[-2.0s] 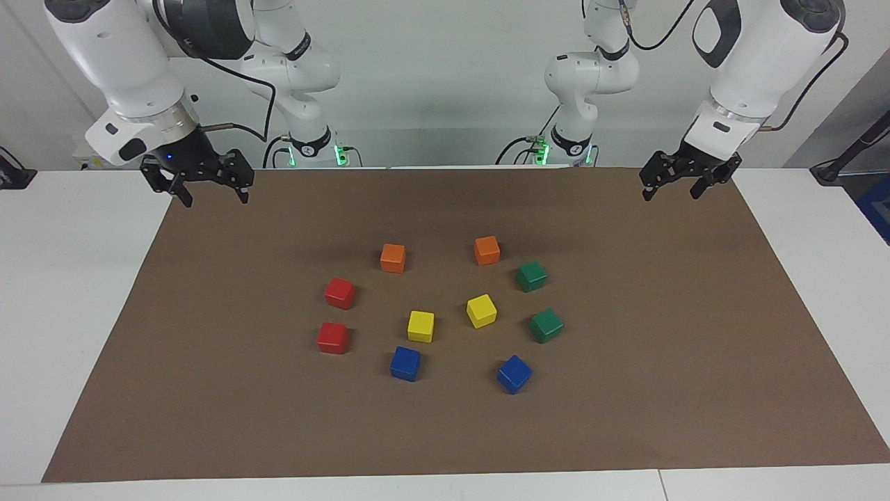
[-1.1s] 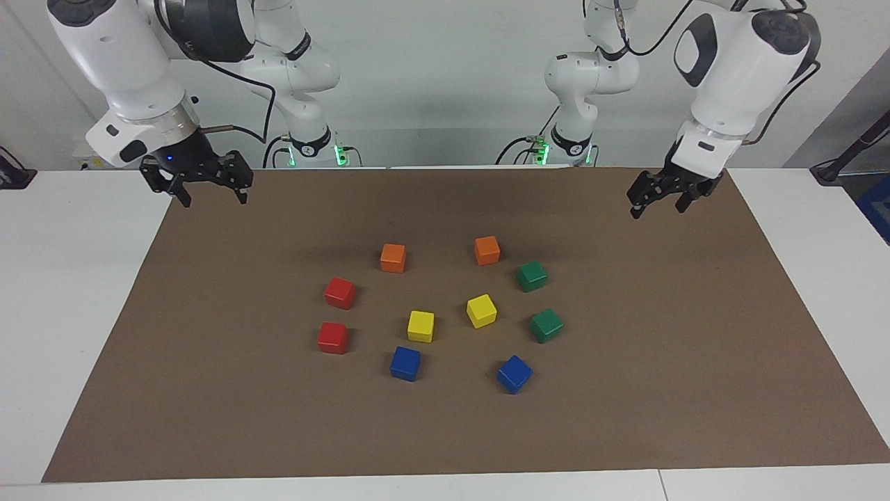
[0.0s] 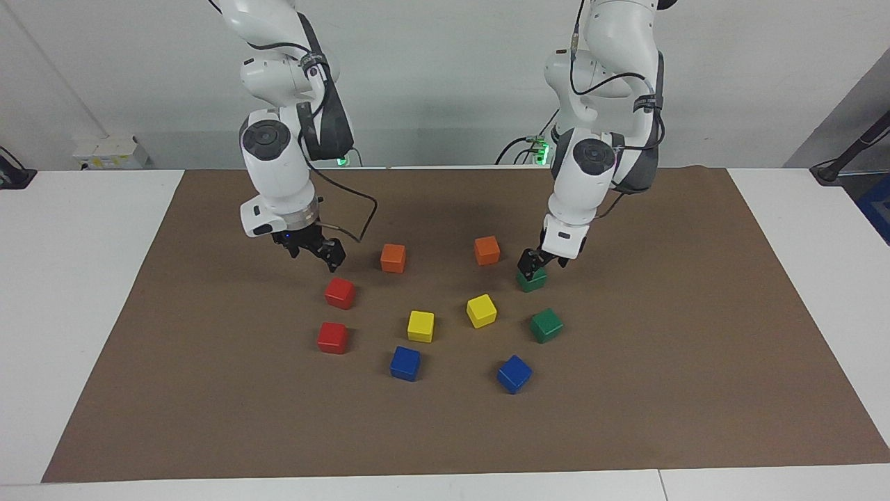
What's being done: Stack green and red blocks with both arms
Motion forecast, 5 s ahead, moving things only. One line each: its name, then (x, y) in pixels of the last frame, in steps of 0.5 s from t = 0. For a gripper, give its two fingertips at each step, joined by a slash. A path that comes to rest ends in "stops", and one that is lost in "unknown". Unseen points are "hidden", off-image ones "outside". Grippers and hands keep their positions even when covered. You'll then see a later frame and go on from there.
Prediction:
red block: (341, 292) (341, 292) (341, 292) (339, 293) (341, 295) (324, 294) (261, 293) (232, 299) stops
green block: (531, 276) (532, 277) (569, 277) (639, 291) (647, 299) stops
green block: (547, 326) (547, 326) (547, 326) (547, 326) (547, 326) (547, 326) (547, 326) (547, 326) (549, 323) (614, 295) (670, 276)
robot's left gripper: (529, 279)/(560, 266) (515, 288)/(545, 276) (543, 282)/(562, 276) (636, 295)/(657, 294) (635, 304)/(656, 304) (629, 304)/(663, 304) (595, 320)/(630, 306) (542, 342)/(573, 322) (537, 339)/(559, 323) (603, 299)/(624, 293) (654, 280)/(676, 279)
robot's right gripper: (298, 256)/(333, 269) (309, 268)/(344, 281) (316, 282)/(350, 295) (322, 292)/(355, 304) (333, 296)/(353, 303) (324, 296)/(344, 301) (225, 292)/(248, 293) (227, 305)/(249, 307) (224, 306)/(250, 309) (209, 289)/(251, 292) (292, 305)/(331, 313)

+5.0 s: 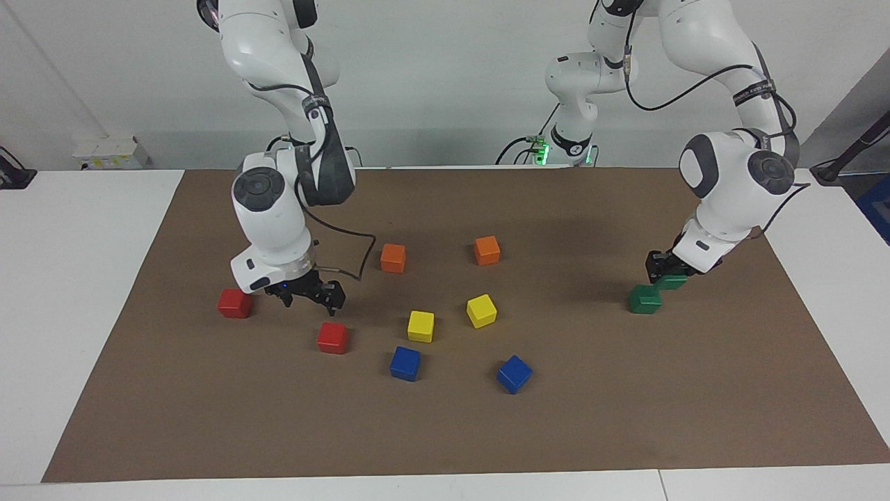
red block: (332, 338) (332, 338) (332, 338) (321, 335) (282, 315) (220, 285) (222, 288) stops
green block: (670, 276) (658, 286) stops
robot's left gripper: (654, 279)/(677, 279) (643, 289)/(665, 290) (640, 291)/(668, 292) (654, 266)/(695, 266) (668, 178)/(711, 176) (654, 201)/(697, 199) (653, 201)/(697, 199) (661, 196)/(706, 194) (659, 196)/(704, 194) (659, 195)/(704, 193) (664, 190)/(710, 188)
robot's right gripper: (291, 304)/(331, 313) (309, 334)/(348, 343) (315, 342)/(353, 350) (320, 340)/(341, 345) (269, 319)/(292, 321) (217, 291)/(239, 292) (219, 299)/(242, 300) (217, 300)/(243, 302) (198, 276)/(240, 278) (198, 199)/(248, 196) (199, 172)/(249, 169)

